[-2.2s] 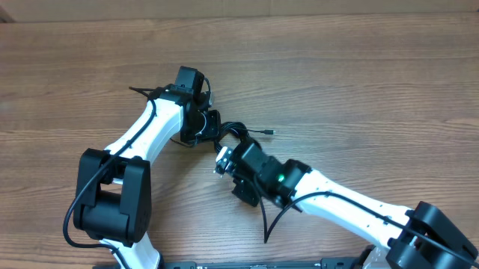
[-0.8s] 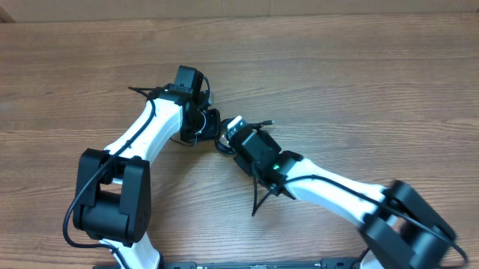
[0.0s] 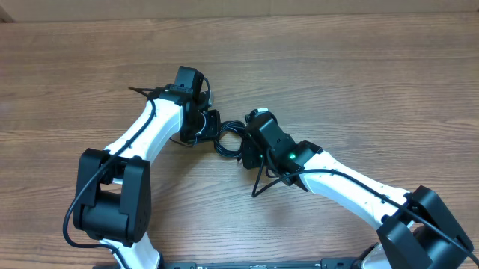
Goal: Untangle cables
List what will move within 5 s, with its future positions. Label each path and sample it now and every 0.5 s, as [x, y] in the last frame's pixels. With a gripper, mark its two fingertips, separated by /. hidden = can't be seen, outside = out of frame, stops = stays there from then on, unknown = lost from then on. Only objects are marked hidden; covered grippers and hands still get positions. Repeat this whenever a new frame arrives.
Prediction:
robot's right gripper: [248, 147]/[248, 147] [252, 154]/[252, 154] [256, 159]/[256, 159] [251, 161]/[251, 161] [238, 162]/[240, 162] [245, 149]/[248, 150] [248, 153]/[253, 156] [245, 149]/[250, 151] [247, 148]/[251, 149] stops

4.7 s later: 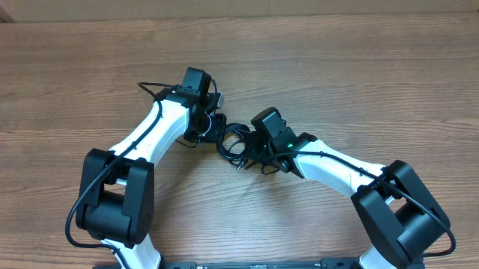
black coiled cable bundle: [236, 143] [236, 143] [236, 143] [236, 144] [236, 144] [236, 144] [236, 143] [236, 143] [238, 145] [240, 146] [249, 132]
robot's left gripper: [220, 137]/[220, 137] [220, 137]/[220, 137] [220, 137]/[220, 137] [220, 137]/[220, 137] [221, 138]/[221, 138] [221, 138]/[221, 138] [221, 137]/[222, 137] [221, 137]/[221, 137] [221, 138]/[222, 138] [224, 138]/[224, 138] [232, 129]/[233, 129]
robot's right gripper: [249, 149]/[251, 150] [253, 144]/[253, 144] [250, 137]/[263, 146] [244, 157]/[249, 159] [247, 158]/[250, 161] [242, 161]/[243, 161] [242, 161]/[245, 163] [244, 160]/[244, 160] [260, 133]/[260, 133] [256, 147]/[261, 149] [257, 155]/[264, 158]

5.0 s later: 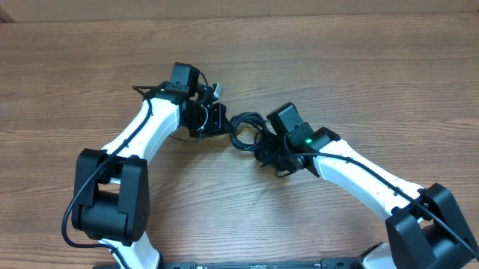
black coiled cable bundle: [249, 132] [246, 129] [243, 132] [239, 136] [235, 137] [231, 136] stops
robot's left gripper: [232, 129]/[233, 129] [227, 128]/[227, 127] [228, 127]/[228, 127] [233, 126]/[233, 126] [224, 127]/[224, 127] [201, 132]/[212, 124] [208, 140]/[222, 134] [209, 142]/[221, 138] stops
robot's right gripper: [257, 155]/[264, 158] [268, 146]/[279, 151] [266, 136]/[282, 145] [281, 128]/[297, 139] [262, 142]/[281, 149] [252, 143]/[271, 152] [252, 144]/[271, 152] [252, 144]/[271, 153] [245, 152]/[262, 159] [237, 156]/[252, 162] [238, 154]/[249, 160]

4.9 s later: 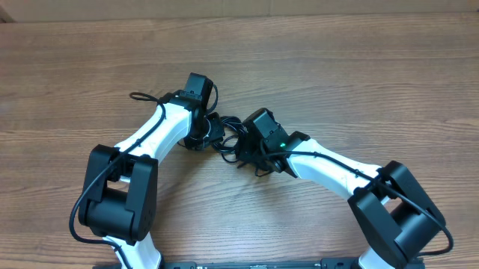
black coiled cable bundle: [231, 137] [231, 137] [235, 140] [242, 142] [249, 144] [245, 144] [237, 142] stops
robot's left gripper: [210, 143]/[219, 139] [213, 141]/[216, 140] [221, 140]/[223, 139] [224, 140]/[225, 140] [225, 140]/[226, 140] [221, 139]/[224, 138] [214, 138]/[216, 137] [208, 138]/[212, 137] [207, 140]/[214, 139] [209, 140]/[230, 140] [203, 128]/[219, 126]
robot's right gripper: [238, 152]/[250, 157] [241, 160]/[241, 160] [228, 168]/[228, 168] [264, 166]/[264, 166] [291, 169]/[291, 169] [287, 145]/[298, 146] [256, 170]/[271, 173] [292, 186]/[298, 188] [286, 146]/[295, 148] [261, 142]/[284, 144] [250, 139]/[270, 142]

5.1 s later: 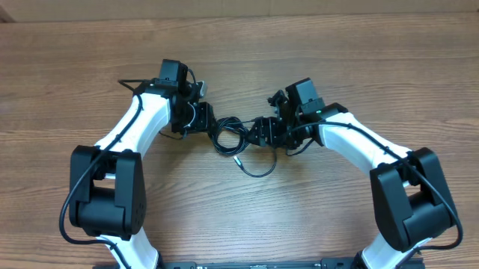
black coiled cable bundle: [236, 140] [234, 140] [228, 142] [219, 139] [218, 138] [218, 138] [221, 136] [226, 134] [225, 136] [224, 141] [228, 147]
robot's left gripper: [203, 127]/[215, 125] [208, 129]/[211, 128] [202, 136]/[202, 136] [190, 141]/[195, 140] [188, 142]/[196, 141] [184, 144]/[195, 142] [187, 141]/[200, 140] [194, 141]/[211, 141] [191, 145]/[207, 143] [159, 159]/[176, 155] [147, 161]/[165, 156]
robot's right gripper: [246, 140]/[265, 141] [241, 141]/[257, 142] [239, 145]/[252, 145] [235, 149]/[249, 149] [231, 140]/[248, 139] [231, 140]/[254, 139] [225, 139]/[246, 135] [228, 137]/[249, 134] [233, 140]/[257, 137] [243, 142]/[272, 140] [244, 141]/[273, 139]

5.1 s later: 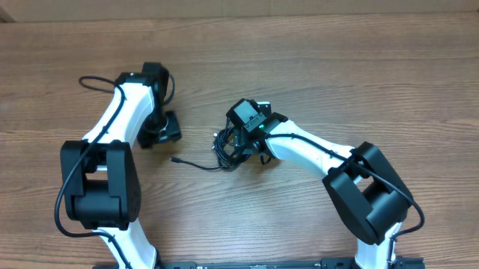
black coiled cable bundle: [228, 148] [232, 148] [246, 146] [248, 147] [250, 147] [251, 147] [251, 147] [251, 147] [251, 146] [248, 141] [248, 134]
robot's left gripper: [155, 147]/[174, 141] [192, 140]/[209, 137] [227, 125]/[241, 126] [221, 117]/[226, 117] [228, 137]/[231, 136] [236, 118]/[240, 118] [224, 127]/[235, 126] [233, 136]/[243, 137] [235, 140]/[241, 140] [237, 136]/[237, 136] [237, 121]/[237, 121]
robot's right gripper: [244, 143]/[274, 141] [248, 129]/[283, 132] [287, 135]/[320, 144] [279, 137]/[281, 138] [272, 146]/[275, 146] [273, 146]/[276, 146] [278, 123]/[292, 129] [284, 121]/[298, 129] [280, 125]/[294, 132] [285, 117]/[296, 127] [282, 115]/[288, 125]

